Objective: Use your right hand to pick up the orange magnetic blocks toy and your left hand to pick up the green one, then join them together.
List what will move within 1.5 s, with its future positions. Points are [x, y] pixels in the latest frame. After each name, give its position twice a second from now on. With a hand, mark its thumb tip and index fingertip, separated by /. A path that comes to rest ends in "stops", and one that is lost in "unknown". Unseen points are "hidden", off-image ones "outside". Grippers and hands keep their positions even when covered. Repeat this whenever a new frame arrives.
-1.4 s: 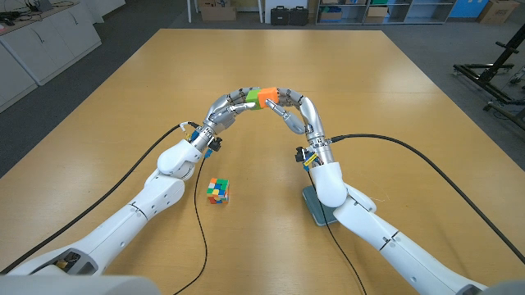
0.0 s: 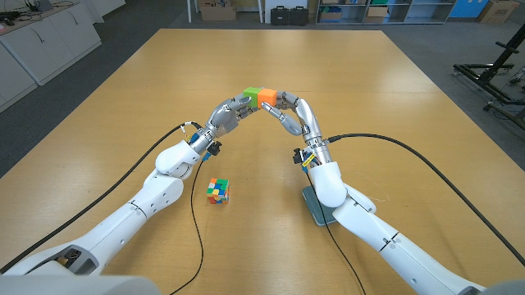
left robot hand: [250, 98]/[248, 93] [249, 98]/[246, 91] [247, 98]/[244, 89] [236, 97]/[234, 88]

